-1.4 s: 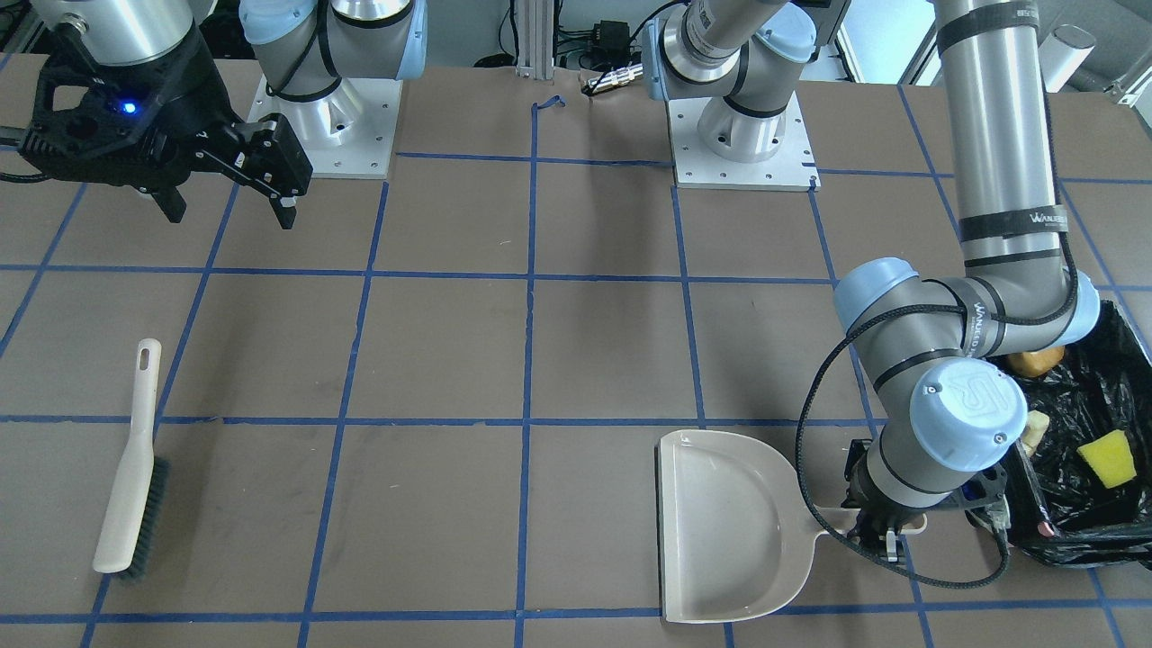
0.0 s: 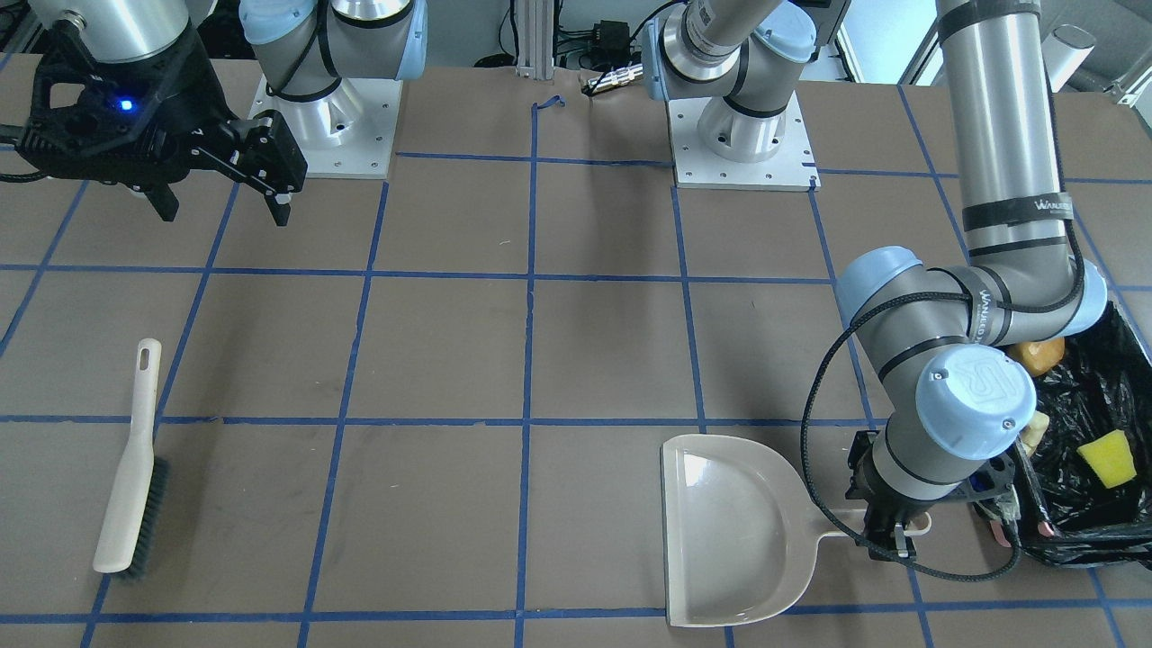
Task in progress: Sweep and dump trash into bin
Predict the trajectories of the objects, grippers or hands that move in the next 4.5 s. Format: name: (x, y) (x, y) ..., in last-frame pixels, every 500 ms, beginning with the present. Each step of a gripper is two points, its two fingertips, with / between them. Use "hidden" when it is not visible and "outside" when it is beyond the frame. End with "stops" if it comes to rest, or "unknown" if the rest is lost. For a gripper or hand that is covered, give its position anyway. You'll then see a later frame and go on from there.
robot's left gripper: (853, 500)/(863, 542) (865, 487)/(873, 537) (873, 445)/(851, 501) (843, 371)/(791, 425) (765, 324)/(693, 349) (745, 296)/(664, 302) (776, 255)/(688, 247) (785, 216)/(700, 204) (807, 199)/(723, 190) (811, 202)/(728, 197)

